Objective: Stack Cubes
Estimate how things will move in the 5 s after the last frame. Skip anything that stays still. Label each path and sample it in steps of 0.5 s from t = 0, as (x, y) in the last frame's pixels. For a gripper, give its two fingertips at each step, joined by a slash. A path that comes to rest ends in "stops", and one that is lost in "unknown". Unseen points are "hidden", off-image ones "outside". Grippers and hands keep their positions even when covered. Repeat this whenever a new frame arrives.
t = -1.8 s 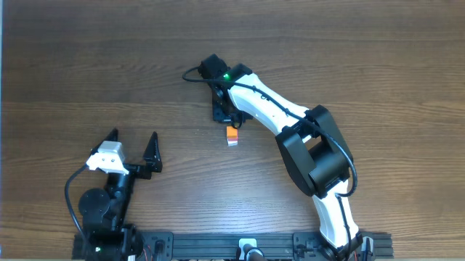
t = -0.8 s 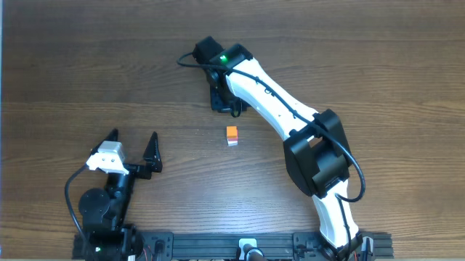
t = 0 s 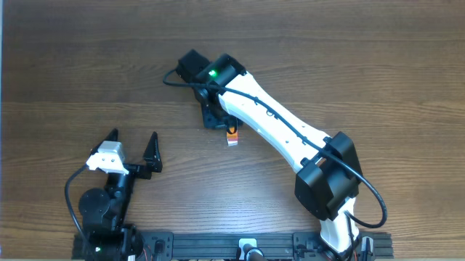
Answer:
robot's right gripper: (226, 122)/(232, 121) (228, 128)/(234, 127) (229, 129)/(234, 128) (228, 128)/(234, 128) (229, 128)/(234, 127) (229, 127)/(234, 127) (228, 128)/(234, 128) (214, 129)/(248, 127) (213, 109)/(248, 107) (218, 97)/(251, 94) (215, 100)/(247, 96)

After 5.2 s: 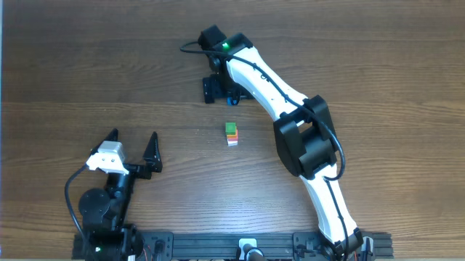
robot's right gripper: (215, 100)/(246, 97) (221, 103)/(242, 101) (227, 102)/(236, 101) (229, 102)/(234, 101) (230, 102)/(235, 102) (234, 92)/(239, 91) (230, 113)/(236, 112) (233, 124)/(238, 123) (226, 126)/(232, 126) stops

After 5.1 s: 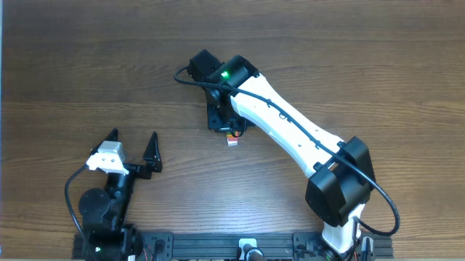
robot's right gripper: (228, 127)/(233, 127) (228, 128)/(233, 128) (228, 128)/(233, 128) (228, 128)/(233, 128) (228, 128)/(233, 128) (228, 129)/(234, 129) (223, 129)/(239, 128) (211, 122)/(246, 120) (250, 49)/(287, 48) (334, 15)/(382, 15) (350, 62)/(401, 64)

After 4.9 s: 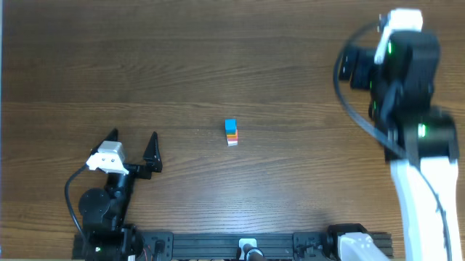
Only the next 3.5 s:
robot's right gripper: (352, 51)/(403, 54) (350, 108)/(399, 112) (338, 125)/(383, 125) (324, 127)/(366, 124) (323, 130)/(363, 127) (321, 132)/(360, 130) stops

